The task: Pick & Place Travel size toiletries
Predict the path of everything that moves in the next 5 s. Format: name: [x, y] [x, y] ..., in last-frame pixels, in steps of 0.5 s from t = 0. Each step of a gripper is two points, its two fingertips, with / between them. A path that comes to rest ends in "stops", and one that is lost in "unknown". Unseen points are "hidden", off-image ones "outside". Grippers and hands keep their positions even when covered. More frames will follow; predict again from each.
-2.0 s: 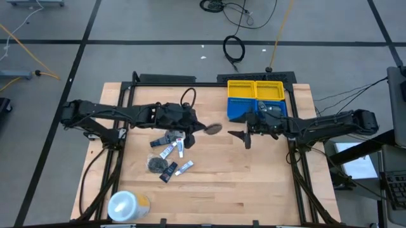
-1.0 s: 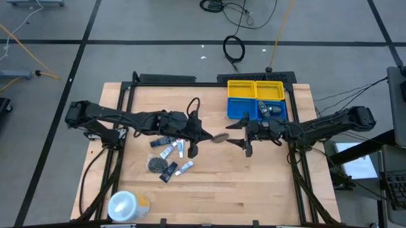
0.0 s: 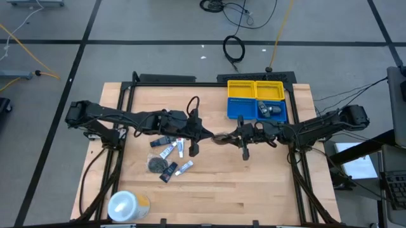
grey round pad in clear wrapper: [221, 139] [222, 137] [233, 122] [252, 101] [263, 93] [269, 90] [268, 92] stops
robot's left gripper: [214, 134]/[214, 134] [213, 126]/[214, 132] [213, 127]/[214, 134] [213, 128]/[214, 134] [213, 127]/[214, 134] [213, 126]/[214, 133] [213, 126]/[214, 133] [213, 123]/[214, 130] [210, 111]/[212, 118] [208, 106]/[211, 113] [205, 113]/[207, 119]
robot's right gripper: [222, 139]/[222, 138] [223, 139]/[222, 138] [237, 120]/[237, 119] [256, 101]/[256, 100] [267, 92]/[268, 91] [274, 88]/[275, 88] [276, 84]/[276, 83] [275, 83]/[276, 82] [275, 83]/[276, 82] [274, 84]/[275, 83] [270, 85]/[273, 83]

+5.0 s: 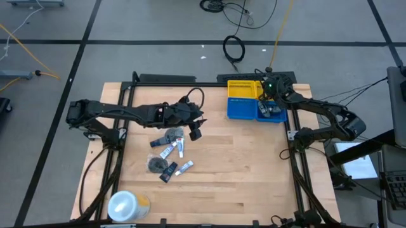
robot's left gripper: [205, 113]/[207, 119] [203, 115]/[205, 121] [203, 115]/[205, 121] [203, 115]/[205, 121] [203, 115]/[205, 121] [203, 115]/[205, 121] [203, 115]/[205, 121] [203, 115]/[205, 121] [195, 110]/[198, 116] [174, 107]/[179, 111] [179, 120]/[182, 125]
robot's right gripper: [270, 85]/[273, 83] [268, 85]/[275, 80] [268, 81]/[276, 75] [262, 84]/[270, 77] [269, 90]/[277, 84] [270, 90]/[276, 85] [271, 91]/[275, 87] [272, 87]/[277, 83] [258, 87]/[263, 83] [244, 98]/[248, 93] [239, 104]/[243, 98]

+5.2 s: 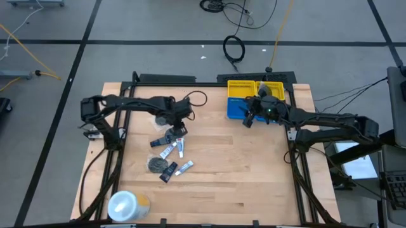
grey round pad in clear wrapper: [174, 134] [174, 134] [173, 134] [174, 132] [184, 116] [201, 96] [214, 92] [219, 94] [221, 93] [224, 91] [226, 89]
robot's left gripper: [179, 122]/[181, 127] [179, 126]/[180, 131] [178, 130]/[179, 135] [179, 127]/[179, 127] [188, 106]/[188, 106] [202, 87]/[202, 87] [210, 84]/[210, 84] [216, 88]/[216, 88] [216, 89]/[216, 89] [215, 89]/[216, 91] [208, 87]/[213, 93]
robot's right gripper: [238, 106]/[241, 100] [237, 108]/[240, 102] [237, 109]/[240, 103] [237, 109]/[240, 103] [236, 108]/[239, 102] [232, 102]/[235, 96] [229, 102]/[232, 96] [223, 101]/[226, 95] [222, 99]/[224, 97] [223, 99]/[223, 99] [231, 94]/[231, 94]

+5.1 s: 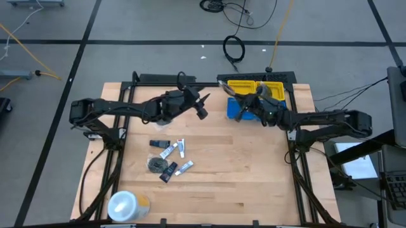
grey round pad in clear wrapper: [226, 89] [249, 80] [266, 78] [269, 79] [269, 82] [269, 84] [269, 86] stops
robot's left gripper: [206, 88]/[210, 94] [203, 89]/[207, 95] [202, 90]/[207, 96] [203, 91]/[207, 97] [204, 91]/[208, 98] [204, 92]/[208, 98] [204, 92]/[208, 98] [204, 92]/[208, 98] [203, 92]/[207, 98] [202, 92]/[206, 98] [188, 96]/[192, 100]
robot's right gripper: [234, 93]/[234, 93] [258, 87]/[258, 87] [273, 82]/[273, 82] [275, 84]/[275, 84] [276, 86]/[276, 86] [274, 87]/[275, 86] [270, 91]/[274, 87] [269, 92]/[274, 87] [267, 90]/[272, 85] [257, 91]/[262, 87] [240, 99]/[244, 93]

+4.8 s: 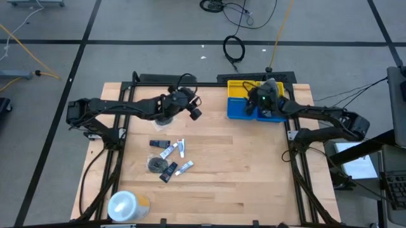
grey round pad in clear wrapper: [163, 120] [163, 120] [163, 120] [163, 120] hidden hidden [194, 108] [202, 113] [212, 117] [218, 119] [218, 119]
robot's left gripper: [195, 92]/[199, 97] [176, 105]/[180, 109] [171, 116]/[175, 121] [166, 120]/[170, 125] [164, 123]/[165, 124] [167, 119]/[167, 119] [186, 109]/[186, 109] [201, 118]/[201, 118] [209, 124]/[209, 124] [214, 124]/[214, 124] [214, 117]/[214, 118]
robot's right gripper: [244, 96]/[248, 91] [236, 103]/[240, 97] [233, 105]/[237, 99] [233, 105]/[236, 99] [233, 105]/[236, 99] [233, 105]/[236, 99] [232, 104]/[236, 98] [224, 108]/[226, 101] [223, 116]/[223, 109] [222, 121]/[222, 114] [222, 119]/[222, 119]

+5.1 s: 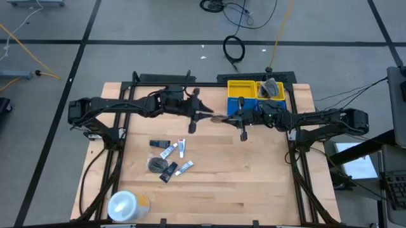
grey round pad in clear wrapper: [218, 119] [230, 100] [254, 86] [267, 85] [269, 85] stops
robot's left gripper: [214, 112]/[214, 115] [203, 96]/[205, 103] [203, 96]/[205, 103] [203, 96]/[205, 103] [203, 96]/[205, 103] [203, 96]/[205, 103] [203, 96]/[205, 103] [203, 96]/[205, 103] [203, 96]/[205, 103] [203, 97]/[205, 104] [193, 107]/[195, 112]
robot's right gripper: [222, 119]/[222, 119] [232, 101]/[233, 101] [256, 90]/[257, 90] [269, 89]/[270, 88] [266, 94]/[266, 94] [266, 92]/[267, 91] [267, 91]/[270, 89] [270, 89]/[275, 85] [277, 82]/[282, 79] [271, 86]/[276, 82] [248, 102]/[251, 97]

